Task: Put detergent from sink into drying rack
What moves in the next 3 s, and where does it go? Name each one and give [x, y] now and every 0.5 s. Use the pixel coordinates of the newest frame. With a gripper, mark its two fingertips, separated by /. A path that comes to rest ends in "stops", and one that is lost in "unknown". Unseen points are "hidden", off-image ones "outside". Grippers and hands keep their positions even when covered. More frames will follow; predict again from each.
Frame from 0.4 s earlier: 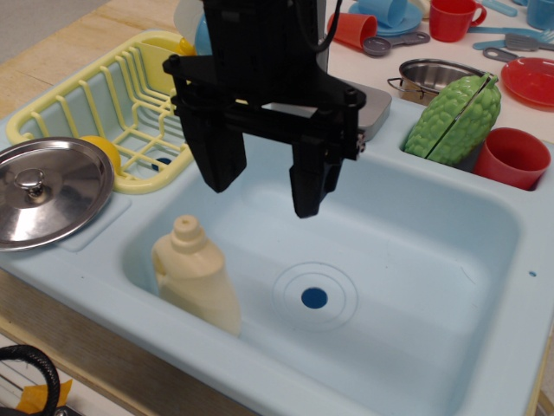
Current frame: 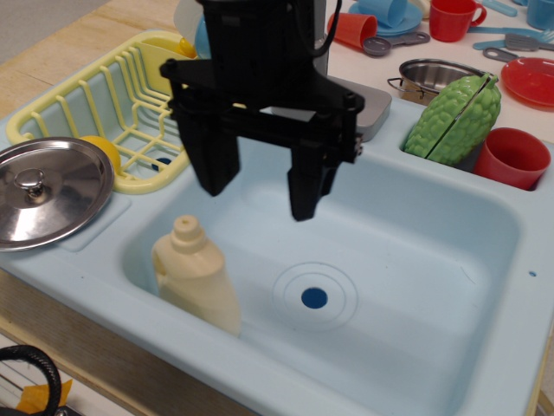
cream detergent bottle: [197, 281] [197, 281] [197, 281] [197, 281] [192, 248] [185, 206] [178, 165]
black robot gripper: [215, 195]/[302, 220] [202, 223]/[292, 231] [189, 251]/[283, 241] [177, 279]/[273, 252] [167, 251]/[256, 225] [157, 209]/[236, 189] [148, 167]/[217, 153]

